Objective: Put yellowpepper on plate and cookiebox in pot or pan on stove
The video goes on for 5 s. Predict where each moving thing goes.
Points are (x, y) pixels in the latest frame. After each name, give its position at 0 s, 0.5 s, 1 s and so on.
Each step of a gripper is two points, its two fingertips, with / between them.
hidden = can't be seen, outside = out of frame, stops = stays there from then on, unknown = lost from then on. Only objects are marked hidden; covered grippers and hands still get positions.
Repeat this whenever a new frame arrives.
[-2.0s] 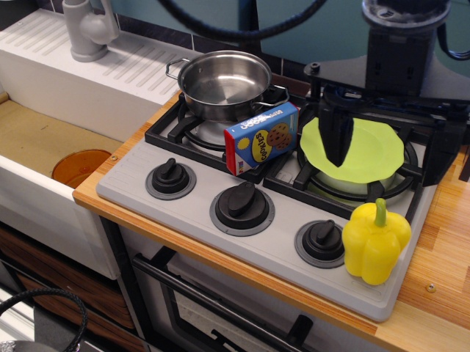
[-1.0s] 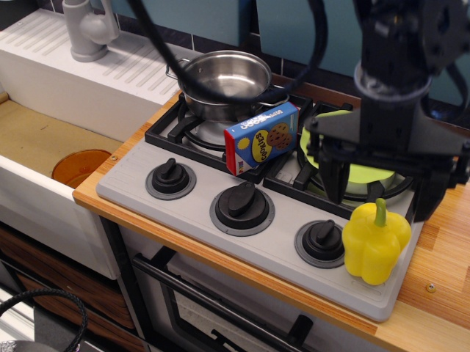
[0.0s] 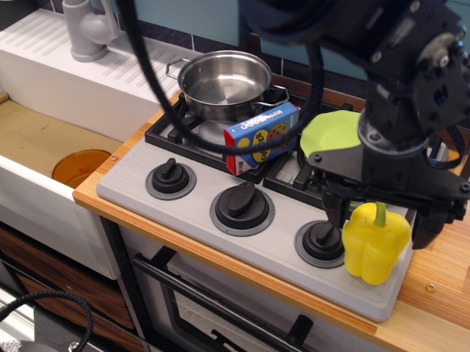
yellow bell pepper: (375, 243) (381, 244) (388, 245) (394, 245) (398, 247) (400, 206) (401, 124) (390, 109) (382, 106) (377, 108) (383, 130)
black two-finger gripper: (337, 228)/(419, 248) (343, 238)/(422, 257) (349, 248)/(426, 266) (355, 258)/(430, 275) (357, 259)/(434, 278) (355, 217)/(438, 237) (357, 131)/(438, 148) (352, 117)/(420, 132) (349, 112)/(408, 127) (344, 111)/(402, 126) (340, 112)/(406, 128)

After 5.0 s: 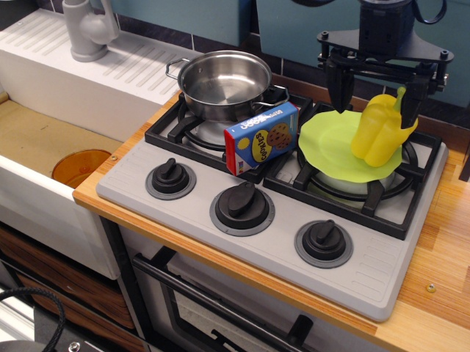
black two-finger gripper: (340, 112)/(406, 128) (339, 96)/(407, 112) (339, 92)/(408, 109) (322, 67)/(381, 86) (271, 34)/(319, 56) (261, 47)/(308, 73) (247, 76)/(294, 103) (239, 97)/(286, 124) (236, 109)/(282, 135) (243, 124)/(279, 143) (252, 124)/(278, 139)

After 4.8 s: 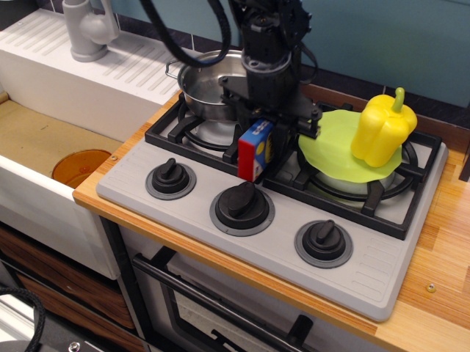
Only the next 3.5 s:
blue cookie box: (261, 143) (267, 119) (268, 43) (242, 11) (230, 35) (223, 80) (228, 83) (230, 84)
black two-finger gripper: (250, 134)/(275, 148) (255, 109)/(282, 124) (261, 38)/(290, 54) (232, 8)/(259, 23) (219, 34)/(245, 48) (208, 60)/(238, 76) (215, 50)/(255, 70) (235, 43)/(284, 64)

